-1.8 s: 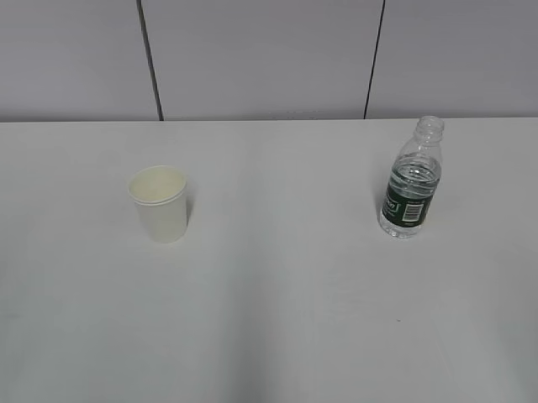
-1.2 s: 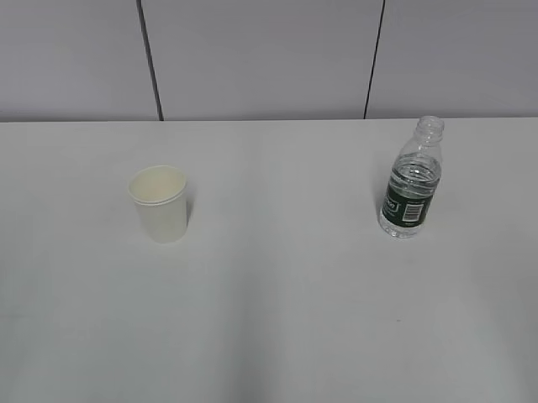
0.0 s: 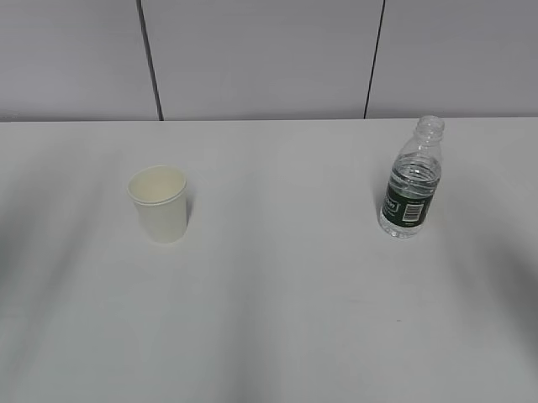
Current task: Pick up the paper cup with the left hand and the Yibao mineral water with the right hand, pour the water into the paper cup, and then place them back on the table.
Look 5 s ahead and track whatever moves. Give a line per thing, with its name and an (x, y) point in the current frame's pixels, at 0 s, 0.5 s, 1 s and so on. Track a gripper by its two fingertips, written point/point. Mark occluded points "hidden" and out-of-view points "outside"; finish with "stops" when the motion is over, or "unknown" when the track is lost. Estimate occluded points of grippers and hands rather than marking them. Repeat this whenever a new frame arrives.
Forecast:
robot's left gripper: outside outside outside/(23, 108) (22, 178)/(67, 184) (83, 199)/(122, 210) (111, 222)/(146, 234) (115, 247)/(149, 260) (131, 227)/(169, 238) (148, 208)/(185, 219) stops
robot's right gripper: outside (536, 152)/outside (524, 145)/outside (505, 165)/outside (491, 167)/outside (476, 179)/(527, 174) (445, 206)/(492, 198) (443, 212)/(489, 204) stops

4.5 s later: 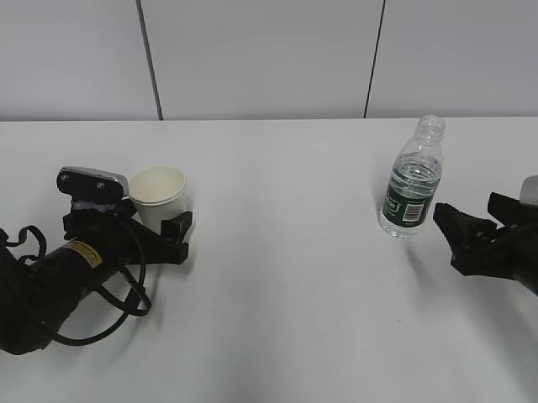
robot's right gripper: (443, 211)/(489, 203) (443, 211)/(489, 203) (446, 209)/(492, 201) (433, 202)/(478, 193) (414, 203)/(456, 197) (412, 201)/(452, 196) (408, 197)/(453, 191) (403, 182)/(448, 174) (394, 194)/(437, 186) (393, 190)/(433, 184) (396, 190)/(431, 184)

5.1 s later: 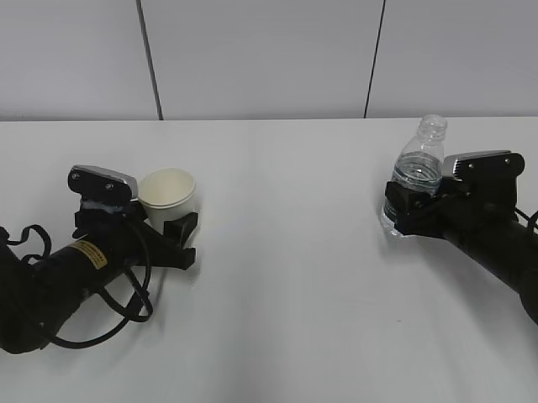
white paper cup: (169, 207) (187, 215) (203, 224) (218, 221) (237, 215) (257, 211) (276, 207) (283, 197) (288, 192) (290, 194) (293, 197)
clear water bottle with green label: (414, 180) (412, 180) (405, 181) (400, 177) (390, 162) (376, 145) (362, 128) (351, 120) (349, 113) (349, 115) (350, 119)
robot's left gripper: (163, 210)/(191, 220) (179, 215)/(205, 228) (199, 225)/(223, 242) (214, 222)/(236, 239) (245, 216)/(266, 236) (269, 205)/(290, 225) (273, 208)/(293, 229) (280, 198)/(300, 219) (285, 192)/(306, 212) (288, 196)/(308, 216) (289, 198)/(308, 218)
robot's right gripper: (396, 190)/(431, 184) (394, 191)/(427, 184) (387, 194)/(418, 184) (381, 195)/(411, 181) (370, 187)/(399, 170) (364, 169)/(391, 147) (350, 144)/(372, 115) (343, 140)/(360, 106) (342, 134)/(357, 97) (343, 135)/(355, 97) (347, 139)/(357, 100)

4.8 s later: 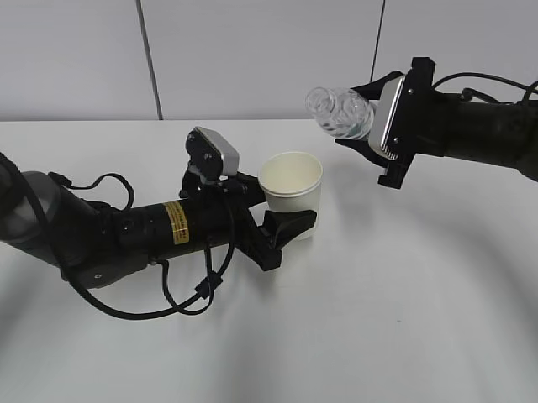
white paper cup: (291, 195) (295, 200) (298, 201) (298, 202) (299, 202) (302, 197) (303, 197) (303, 197) (310, 202) stops
robot's left gripper: (288, 196)/(308, 217) (294, 201)/(313, 222) (294, 202)/(313, 223) (295, 202)/(314, 223) (295, 203)/(314, 224) (298, 197)/(318, 218) (299, 197)/(318, 219) (299, 197)/(318, 218) (305, 201)/(324, 223) stops
robot's right gripper: (343, 135)/(355, 96) (348, 140)/(357, 101) (349, 140)/(356, 101) (351, 139)/(356, 100) (353, 137)/(356, 97) (354, 136)/(356, 97) (354, 135)/(355, 96) (354, 134)/(353, 96) stops

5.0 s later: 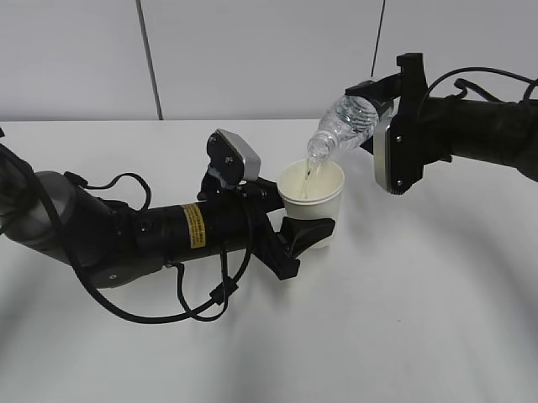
white paper cup: (311, 203) (311, 203) (311, 203) (311, 204) (310, 204) (310, 205) (309, 203) (307, 200) (300, 200) (285, 192) (252, 177)
clear water bottle with green label: (351, 120) (351, 119) (352, 118) (353, 116) (353, 115) (354, 113) (354, 112) (355, 109) (356, 103) (358, 100) (362, 104)
robot's left gripper: (306, 203)/(326, 225) (306, 203)/(325, 225) (306, 203)/(325, 225) (306, 203)/(325, 225) (306, 204)/(325, 226) (306, 204)/(325, 226) (305, 204)/(325, 225) (302, 199)/(323, 220) (296, 200)/(317, 220) (279, 192)/(301, 209) (244, 177)/(266, 191)
robot's right gripper: (356, 132)/(354, 94) (356, 130)/(354, 93) (357, 129)/(354, 92) (357, 127)/(354, 90) (358, 127)/(355, 89) (358, 125)/(356, 87) (357, 126)/(357, 87) (354, 126)/(360, 86) (351, 124)/(368, 88) (352, 122)/(374, 93) (352, 123)/(377, 98)

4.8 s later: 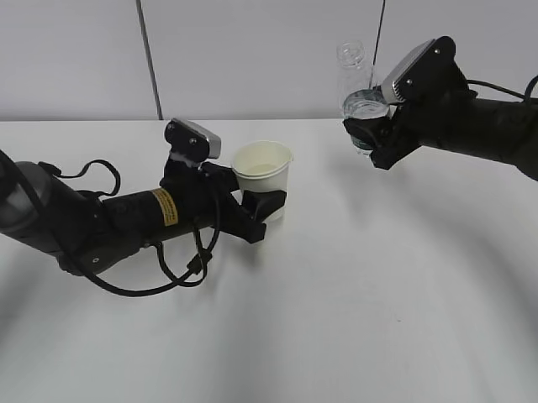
white paper cup: (262, 181) (230, 169) (204, 164) (178, 163) (154, 163) (153, 166) stops
clear water bottle with green label: (361, 101) (365, 112) (369, 121) (371, 124) (372, 123) (372, 123) (372, 123) (371, 120) (370, 125) (368, 136) (365, 145)
robot's left gripper: (256, 182)/(277, 196) (223, 170)/(244, 182) (202, 169)/(224, 180) (169, 162)/(191, 172) (152, 166)/(174, 175) (150, 169)/(172, 178) (150, 172)/(172, 181) (145, 167)/(176, 178) (141, 156)/(174, 167) stops
robot's right gripper: (353, 123)/(376, 97) (353, 131)/(378, 110) (354, 139)/(382, 127) (357, 137)/(385, 127) (357, 136)/(385, 126) (357, 136)/(385, 126) (357, 136)/(385, 126) (356, 133)/(384, 123) (356, 133)/(384, 123) (351, 151)/(378, 143) (350, 156)/(376, 150)

